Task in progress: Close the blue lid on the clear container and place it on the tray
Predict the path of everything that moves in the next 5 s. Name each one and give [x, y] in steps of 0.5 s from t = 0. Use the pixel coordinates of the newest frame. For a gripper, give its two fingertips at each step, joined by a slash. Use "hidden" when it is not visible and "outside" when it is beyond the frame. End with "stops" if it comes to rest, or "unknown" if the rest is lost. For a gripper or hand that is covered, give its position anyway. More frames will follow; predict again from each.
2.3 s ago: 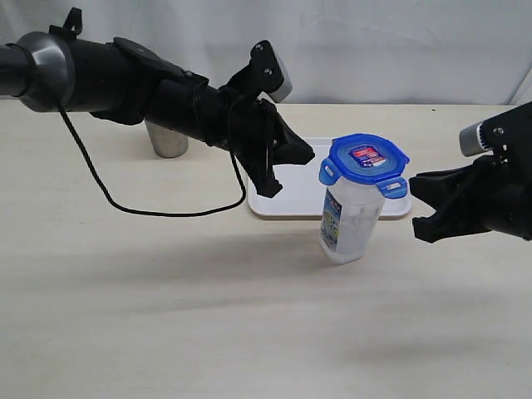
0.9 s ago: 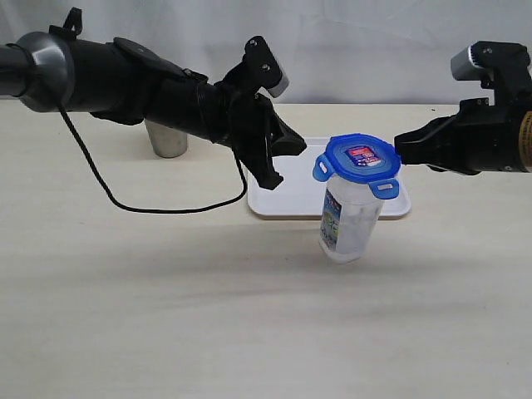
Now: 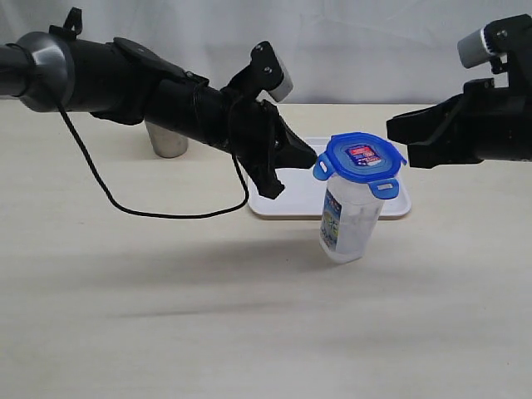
robot's left gripper: [315, 159]/[315, 159] [316, 158]/[316, 158] [309, 159]/[309, 159] [295, 163]/[295, 163] [226, 96]/[226, 96] [260, 98]/[260, 98] [280, 132]/[280, 132] [301, 145]/[301, 145] [304, 147]/[304, 147] [318, 159]/[318, 159] [295, 151]/[317, 198]
robot's right gripper: [386, 126]/[389, 125] [385, 127]/[388, 125] [365, 143]/[368, 142] [359, 148]/[361, 146] [358, 150]/[360, 149] [358, 150]/[360, 149] [358, 150]/[360, 149] [357, 150]/[360, 149] [357, 147]/[359, 145] [357, 155]/[359, 153] [357, 155]/[359, 153]

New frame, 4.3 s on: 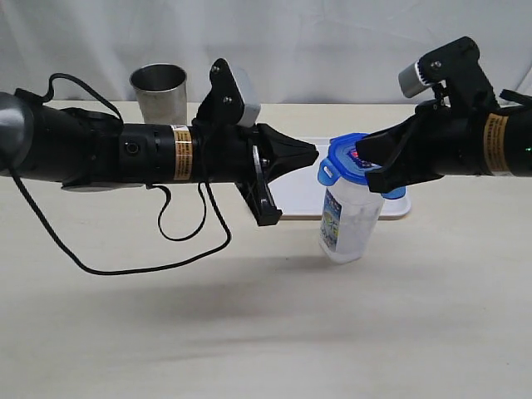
clear container with blue lid: [352, 202] [352, 202] [352, 202] [352, 202] [353, 202] [358, 200] [354, 195] [317, 180] [289, 175] [274, 173] [271, 172]
robot's left gripper: [315, 156]/[315, 156] [312, 160]/[318, 174] [292, 186]/[313, 233] [320, 190]/[345, 233] [342, 193]/[366, 235] [361, 193]/[386, 231] [357, 194]/[379, 230] [331, 166]/[348, 200] [289, 163]/[299, 201] [283, 170]/[292, 208] [283, 170]/[292, 208]
robot's right gripper: [357, 147]/[359, 145] [357, 155]/[359, 153] [356, 155]/[359, 153] [356, 155]/[359, 153] [356, 155]/[359, 153] [356, 154]/[359, 153] [358, 141]/[364, 137] [370, 71]/[404, 65] [478, 28]/[521, 26] [326, 89]/[351, 99] [305, 134]/[331, 137]

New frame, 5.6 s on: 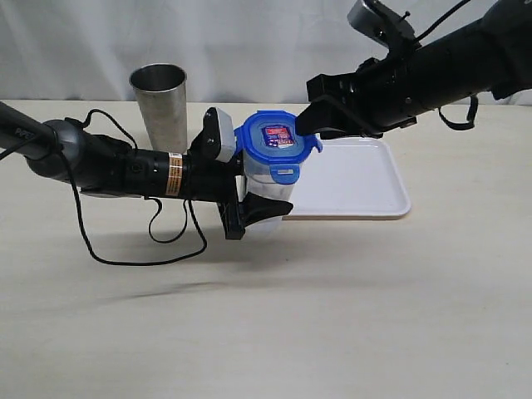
clear container with blue lid: [271, 172] [264, 172] [259, 170] [263, 162] [271, 164] [271, 164] [270, 165] [264, 171] [259, 170] [255, 163] [248, 169]
robot's left gripper: [282, 170]/[291, 208] [278, 171]/[287, 210] [271, 170]/[281, 208] [279, 164]/[290, 201] [287, 164]/[297, 202] [287, 164]/[297, 202] [286, 164]/[296, 202] [282, 173]/[292, 209] [275, 173]/[287, 206] [274, 165]/[289, 195] [271, 157]/[275, 201]
robot's right gripper: [293, 129]/[318, 134] [277, 144]/[300, 151] [260, 147]/[282, 155] [263, 137]/[293, 131] [270, 92]/[292, 60] [274, 165]/[276, 124] [283, 171]/[283, 132] [278, 183]/[277, 146] [271, 177]/[269, 144] [272, 156]/[271, 127] [252, 143]/[268, 96]

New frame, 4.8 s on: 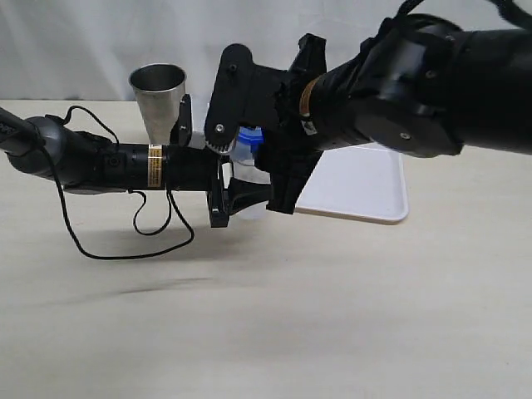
clear container with blue lid: [249, 158] [248, 185] [249, 194] [247, 199] [246, 205] [246, 201] [248, 182] [251, 167] stops
robot's left gripper: [273, 154]/[282, 193] [270, 171]/[268, 218] [275, 188]/[266, 238] [273, 198]/[262, 247] [272, 198]/[261, 247] [272, 201]/[259, 252] [270, 179]/[270, 224] [267, 166]/[273, 204] [263, 172]/[268, 210] [260, 168]/[266, 205] [253, 170]/[262, 206]
robot's right gripper: [260, 157]/[268, 111] [232, 171]/[249, 127] [257, 171]/[271, 136] [245, 193]/[255, 164] [244, 200]/[254, 175] [242, 219]/[252, 197] [247, 148]/[261, 126] [251, 125]/[256, 121] [296, 156]/[298, 153] [336, 155]/[339, 152] [241, 109]/[275, 97]

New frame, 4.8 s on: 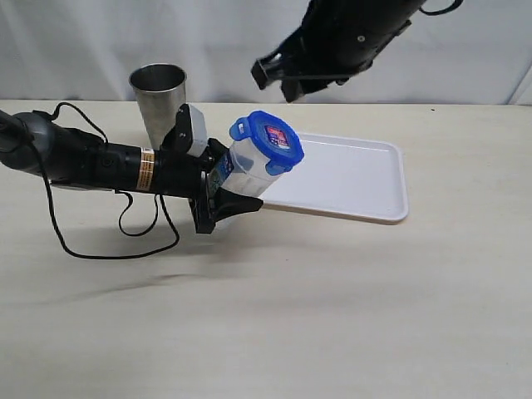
clear container with blue lid: [253, 168] [253, 170] [253, 171] [252, 172] [252, 172] [253, 173] [258, 169] [263, 164] [266, 160] [264, 157] [265, 150]
robot's left gripper: [254, 170]/[262, 206] [253, 170]/[262, 206] [253, 170]/[261, 206] [250, 171]/[259, 207] [250, 170]/[259, 206] [249, 169]/[259, 204] [255, 166]/[264, 202] [260, 165]/[268, 202] [267, 159]/[273, 197] [267, 156]/[274, 195] [266, 148]/[275, 185]
robot's right gripper: [279, 97]/[309, 84] [228, 130]/[260, 114] [234, 137]/[263, 121] [237, 147]/[257, 133] [238, 155]/[256, 138] [249, 154]/[265, 136] [244, 135]/[261, 118] [237, 29]/[261, 11] [226, 4]/outside [280, 20]/[298, 6] [376, 96]/[380, 95]

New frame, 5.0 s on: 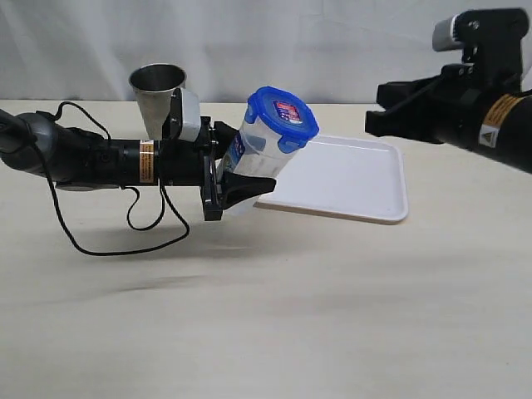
clear container with blue lid: [265, 150] [258, 144] [257, 145] [257, 146] [256, 147] [260, 150] [259, 146] [284, 92] [293, 105] [302, 117] [310, 131]
robot's left gripper: [266, 148]/[275, 185] [265, 141]/[276, 177] [265, 141]/[276, 177] [265, 141]/[276, 177] [270, 144]/[281, 180] [273, 145]/[283, 181] [272, 142]/[284, 178] [290, 87]/[316, 115] [301, 106]/[331, 123] [303, 120]/[330, 138] [310, 134]/[334, 157]
robot's right gripper: [376, 96]/[380, 95] [300, 119]/[303, 118] [289, 118]/[291, 117] [314, 126]/[316, 126] [292, 119]/[294, 118] [295, 108]/[297, 107] [371, 54]/[373, 53] [439, 31]/[442, 31] stops

